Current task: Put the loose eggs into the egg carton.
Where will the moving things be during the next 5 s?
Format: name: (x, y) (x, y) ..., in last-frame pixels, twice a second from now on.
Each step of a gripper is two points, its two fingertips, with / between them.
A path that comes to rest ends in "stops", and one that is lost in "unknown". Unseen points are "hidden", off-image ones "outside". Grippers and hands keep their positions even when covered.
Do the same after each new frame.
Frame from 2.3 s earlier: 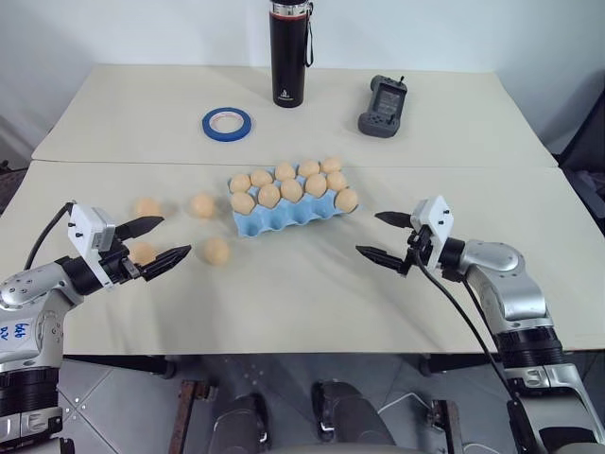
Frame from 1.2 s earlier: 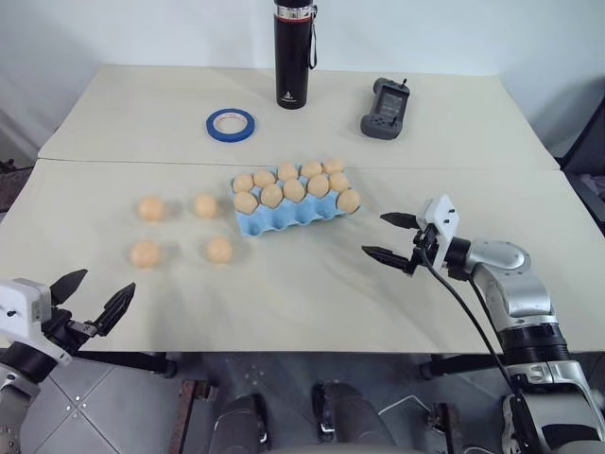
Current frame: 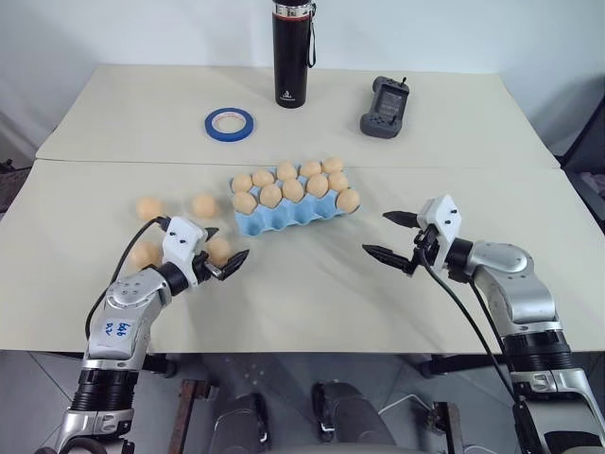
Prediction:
brown egg: (217, 251) (233, 252) (282, 211) (320, 174) (330, 185) (335, 200) stops
brown egg: (145, 254) (148, 253) (153, 250) (155, 249) (155, 249) (155, 249) (155, 249) (157, 249) (154, 250) (153, 250) hidden
brown egg: (150, 209) (152, 207) (160, 205) (163, 204) (163, 204) (163, 204) (163, 204) (163, 204) (161, 204) hidden (159, 205)
left gripper: (219, 229)/(250, 250) (234, 239)/(257, 253) (281, 198)/(311, 209) (315, 165)/(342, 174) (326, 175)/(353, 186) (321, 166)/(351, 186) (282, 199)/(312, 226) (191, 238)/(224, 260) (172, 200)/(210, 213) (188, 184)/(225, 193) (197, 189)/(227, 197)
right gripper: (382, 215)/(362, 246) (385, 215)/(364, 245) (402, 211)/(378, 240) (404, 207)/(379, 240) (407, 209)/(381, 241) (406, 206)/(379, 237) (401, 204)/(374, 236) (395, 203)/(370, 236) (389, 199)/(365, 230) stops

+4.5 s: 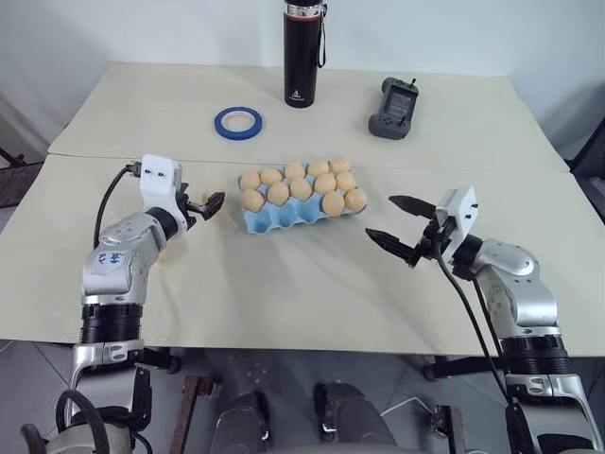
brown egg: (213, 203) (211, 202) (217, 175) (265, 174) (301, 194) (306, 206) (307, 211) stops
brown egg: (153, 250) hidden (154, 250) (153, 250) (153, 250) hidden (153, 250) (155, 248) (154, 249) (153, 250) (182, 209)
left gripper: (188, 184)/(225, 193) (197, 189)/(227, 197) (211, 164)/(238, 174) (262, 160)/(286, 177) (303, 178)/(322, 196) (283, 142)/(307, 170) (177, 141)/(216, 170) (77, 249)/(127, 259) (90, 246)/(138, 253) (140, 237)/(176, 244) (186, 194)/(209, 204)
right gripper: (389, 198)/(365, 229) (392, 198)/(368, 230) (394, 198)/(370, 229) (398, 206)/(374, 239) (404, 213)/(379, 244) (406, 213)/(380, 244) (399, 208)/(375, 241) (385, 210)/(364, 243) (375, 210)/(358, 245) (378, 212)/(360, 249) (382, 212)/(365, 248)

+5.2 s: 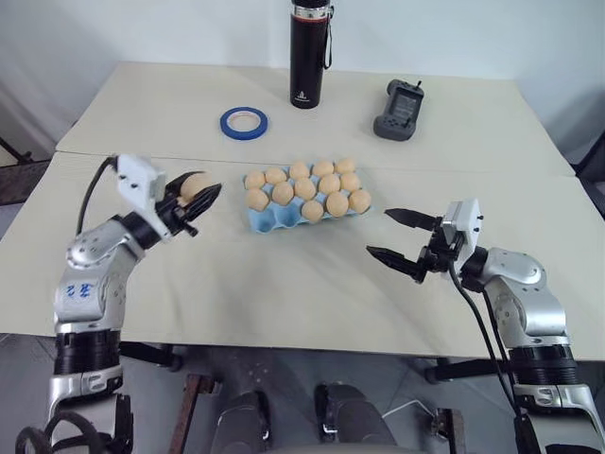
brown egg: (197, 188) (268, 191) (283, 209) (285, 212) (286, 214) (285, 214) (284, 215) (284, 215) (287, 214) (283, 214) (280, 214)
brown egg: hidden (161, 204) (160, 205) (162, 204) (162, 203) (162, 204) (158, 205) (172, 200) (246, 176) (256, 205) (254, 219)
left gripper: (204, 172)/(222, 184) (274, 174)/(291, 190) (281, 180)/(300, 201) (215, 179)/(244, 201) (119, 206)/(161, 219) (84, 223)/(129, 225) (129, 183)/(166, 185) (163, 194)/(193, 198) (240, 166)/(263, 179) (261, 189)/(277, 207) (238, 168)/(263, 193)
right gripper: (384, 211)/(367, 248) (395, 218)/(373, 251) (400, 223)/(377, 256) (394, 222)/(374, 257) (384, 223)/(369, 261) (377, 224)/(364, 261) (373, 225)/(360, 262) (380, 223)/(365, 259) (382, 219)/(366, 255) (387, 230)/(369, 265) (386, 223)/(369, 258)

